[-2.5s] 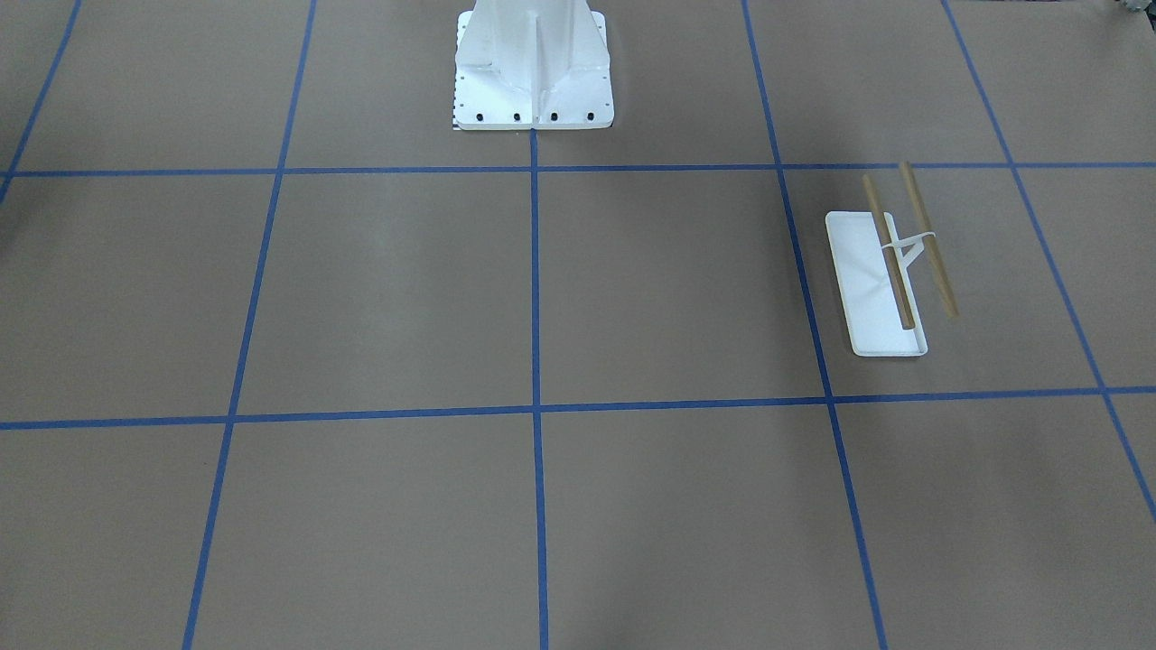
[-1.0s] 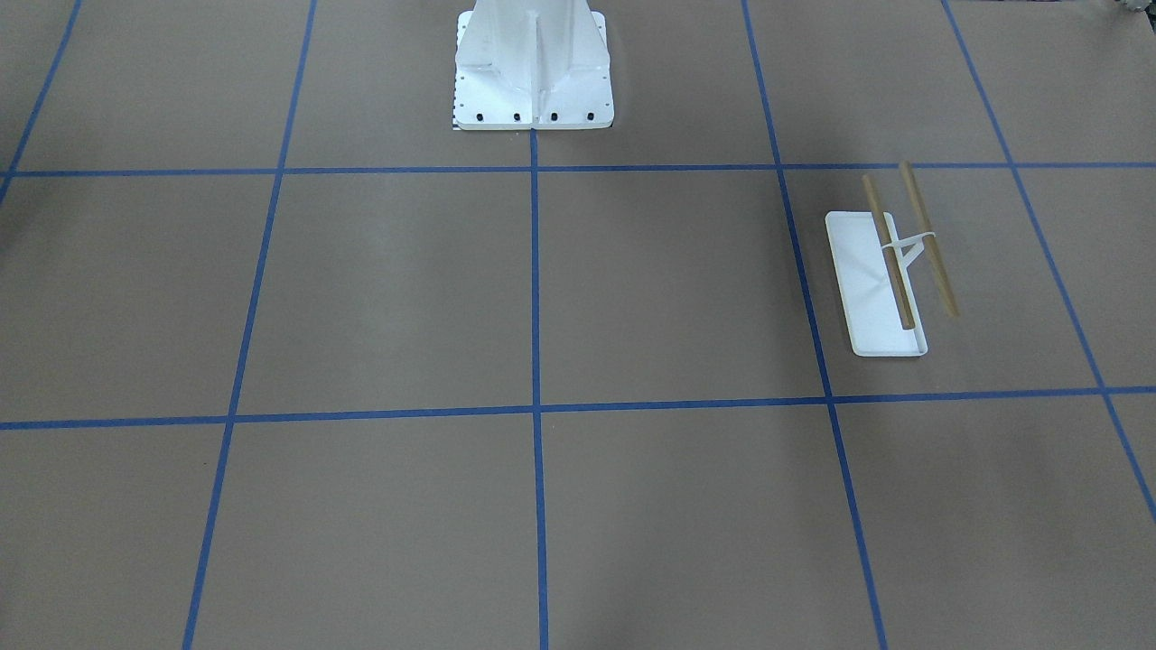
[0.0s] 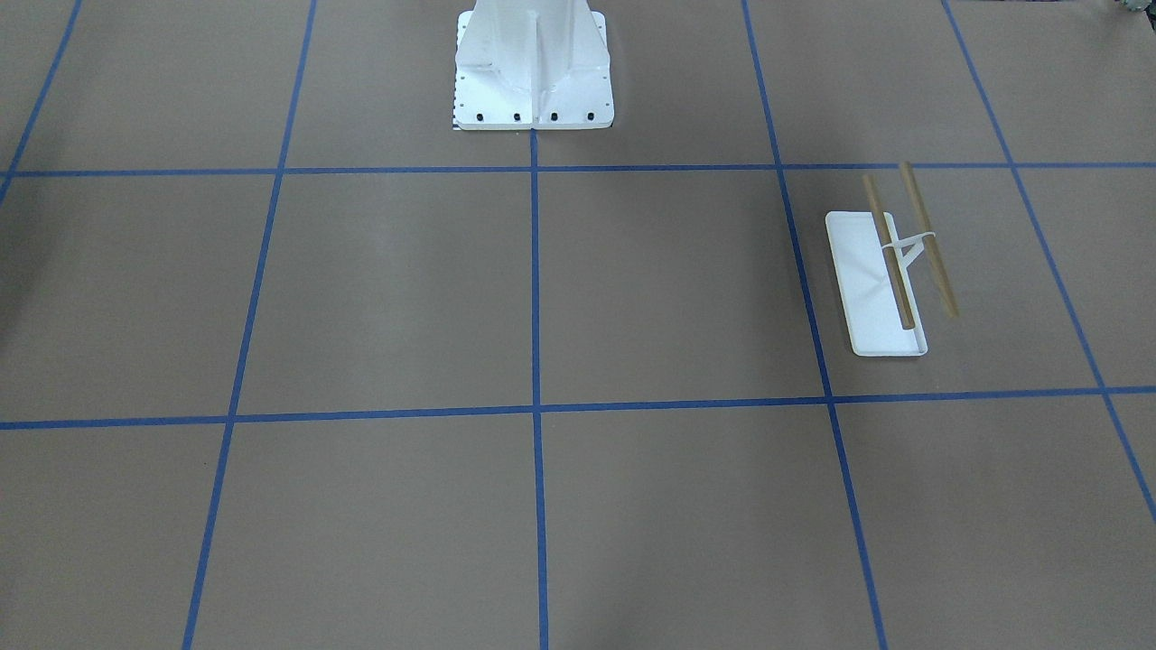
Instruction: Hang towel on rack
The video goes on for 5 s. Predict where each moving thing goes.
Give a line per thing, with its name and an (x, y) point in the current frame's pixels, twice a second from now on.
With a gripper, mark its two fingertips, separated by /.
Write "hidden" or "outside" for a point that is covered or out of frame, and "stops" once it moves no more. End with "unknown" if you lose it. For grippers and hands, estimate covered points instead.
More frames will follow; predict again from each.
blue towel: hidden hidden (195, 399) (239, 374) (322, 326) (406, 279) (449, 251) (450, 243) (451, 235) stops
robot's left gripper: outside outside/(1135, 290) (1002, 314)/(948, 332) (774, 277)/(727, 313) (633, 246)/(594, 286) (553, 213)/(511, 253) (543, 211)/(502, 250) (539, 210)/(497, 249) (531, 206)/(489, 244) (512, 218)/(493, 237) (504, 229)/(503, 230)
robot's right gripper: outside outside (81, 379)/(80, 379) (243, 316)/(242, 316) (353, 250)/(352, 250) (447, 197)/(446, 197) (460, 173)/(459, 174) (459, 163)/(458, 164) (464, 160)/(463, 160) stops

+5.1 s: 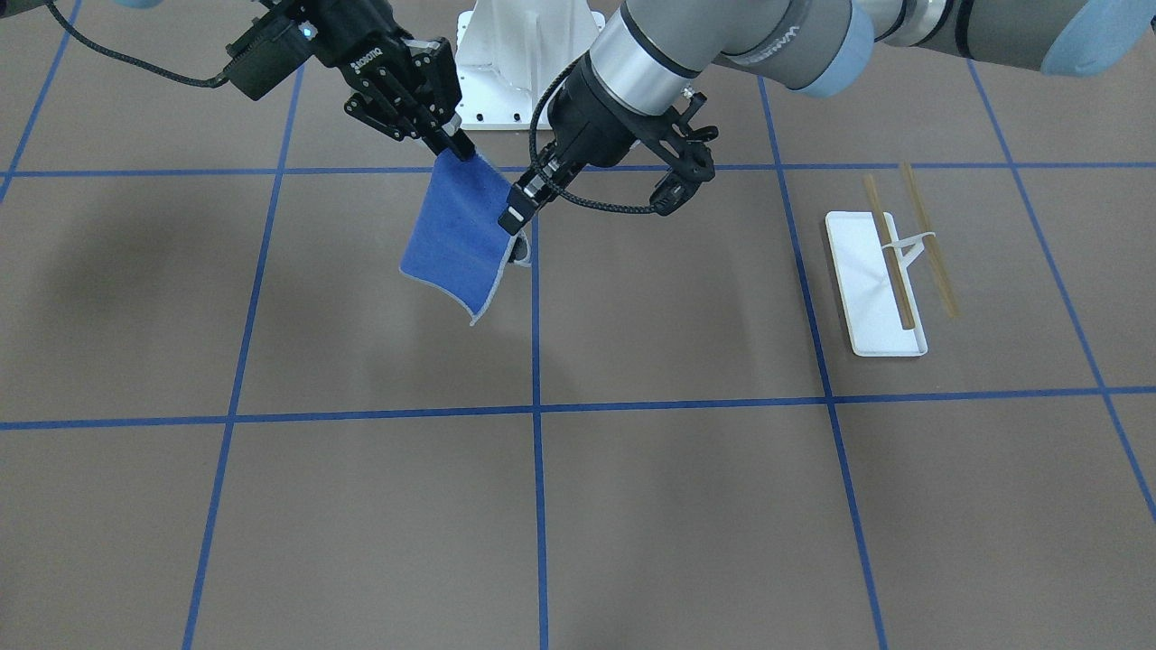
blue towel: (461, 235) (547, 230) (634, 226) (718, 229) (800, 239) (879, 249) (901, 250) (924, 251) (915, 257) (898, 262) (898, 262)
robot's left gripper: (506, 227)/(505, 228) (544, 195)/(542, 196) (643, 187)/(641, 187) (756, 205)/(755, 205) (858, 215)/(857, 215) (919, 223)/(918, 224) (977, 219)/(975, 219) (1019, 237)/(1018, 238) (1038, 249)/(1009, 251) (1128, 258)/(1059, 260) outside/(1145, 259)
robot's right gripper: (467, 153)/(449, 161) (359, 169)/(295, 190) (206, 219)/(125, 226) (116, 239)/(29, 231) (52, 274)/outside outside outside outside outside outside outside

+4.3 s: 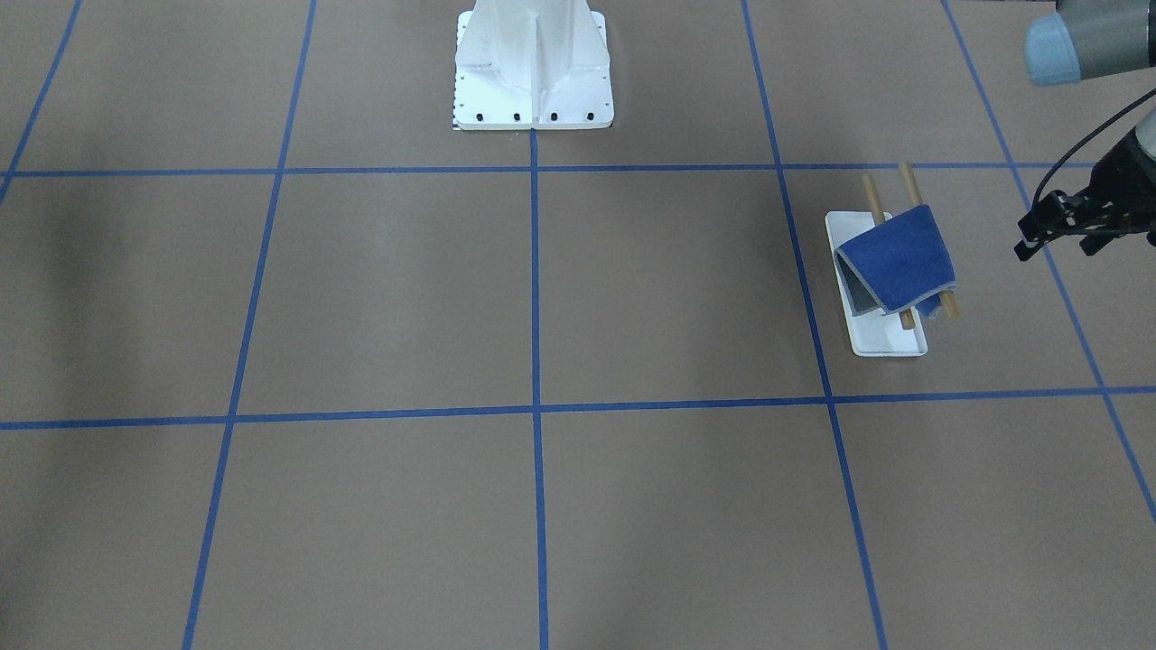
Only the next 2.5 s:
robot's left gripper: (1074, 253)/(1018, 257) outside/(1123, 261) outside/(1152, 263) outside outside outside

